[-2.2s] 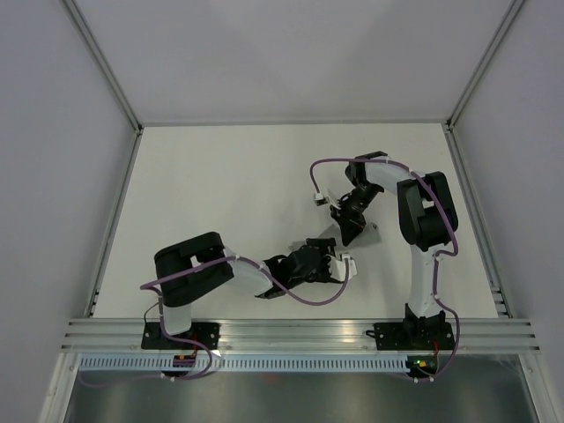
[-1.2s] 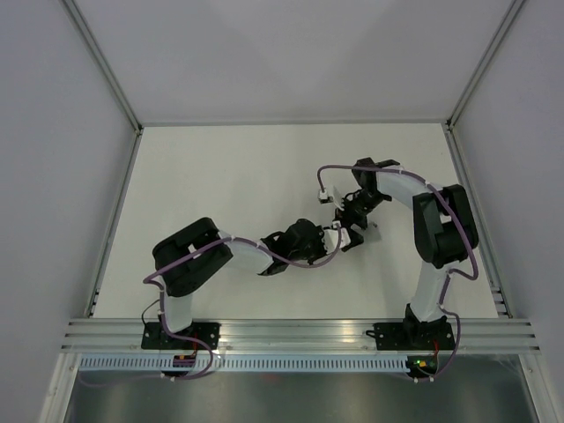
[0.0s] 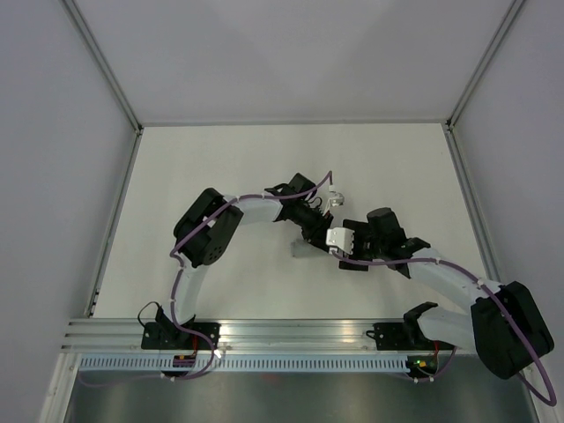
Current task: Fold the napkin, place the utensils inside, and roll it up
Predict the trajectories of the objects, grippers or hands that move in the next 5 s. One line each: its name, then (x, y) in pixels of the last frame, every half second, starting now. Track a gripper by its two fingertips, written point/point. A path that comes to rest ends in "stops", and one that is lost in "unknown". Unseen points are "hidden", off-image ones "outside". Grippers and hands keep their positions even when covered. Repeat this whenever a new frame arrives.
rolled grey napkin: (336, 241) (336, 242) (334, 243) (334, 243) (335, 242) (335, 241) (336, 240) (336, 240) (337, 239) (341, 237) (347, 235)
robot's left gripper: (329, 250)/(331, 252) (329, 251)/(331, 255) (316, 241)/(321, 245) (279, 209)/(289, 215) (295, 220)/(308, 234) (328, 234)/(335, 251) (331, 238)/(336, 256) (333, 232)/(337, 248) (337, 237)/(338, 241) (339, 237)/(341, 241) (348, 237)/(351, 240)
robot's right gripper: (345, 259)/(347, 233) (347, 252)/(347, 245) (345, 248)/(345, 245) (345, 245)/(345, 241) (345, 242)/(345, 239) (345, 242)/(345, 239) (344, 241)/(344, 239) (344, 241)/(344, 239) (342, 241)/(342, 227) (357, 189)/(368, 176) (370, 217)/(379, 210)

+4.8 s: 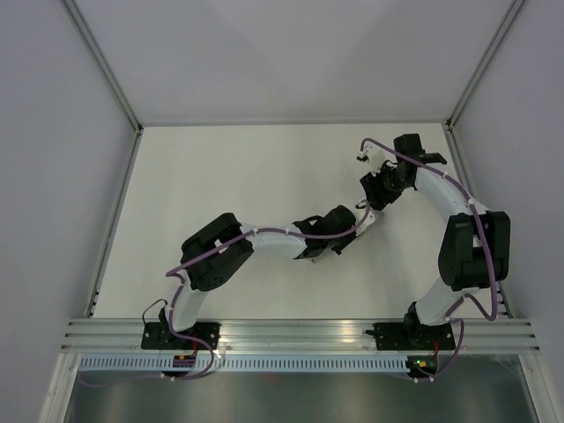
rolled grey napkin: (345, 235) (350, 234) (351, 232) (353, 232) (356, 232) (355, 231) (353, 231) stops
robot's left gripper: (345, 237)/(347, 241) (353, 237)/(356, 240) (355, 237)/(359, 240) (352, 236)/(361, 241) (352, 235)/(364, 241) (350, 233)/(364, 239) (349, 232)/(365, 239) (346, 231)/(362, 237) (341, 231)/(358, 238) (339, 225)/(364, 235) (331, 218)/(356, 227)
robot's right gripper: (368, 208)/(378, 199) (370, 219)/(380, 213) (373, 232)/(380, 228) (369, 229)/(375, 226) (366, 215)/(371, 212) (360, 212)/(366, 209) stops

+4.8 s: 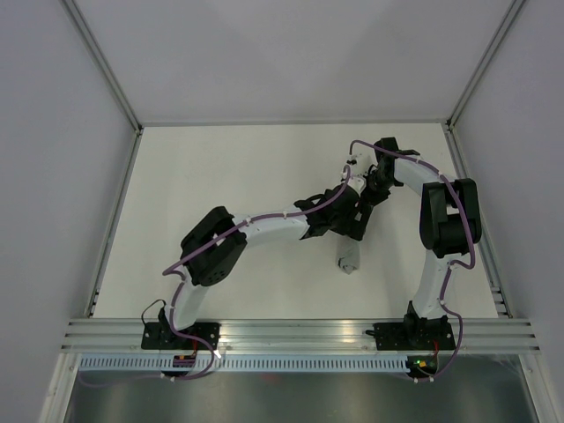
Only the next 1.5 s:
robot's left gripper: (338, 220)/(363, 231) (325, 206)/(351, 215) (303, 195)/(330, 201) (264, 183)/(291, 188)
robot's right gripper: (361, 211)/(366, 208) (363, 206)/(371, 202) (376, 184)/(392, 177) (399, 178)/(427, 168)

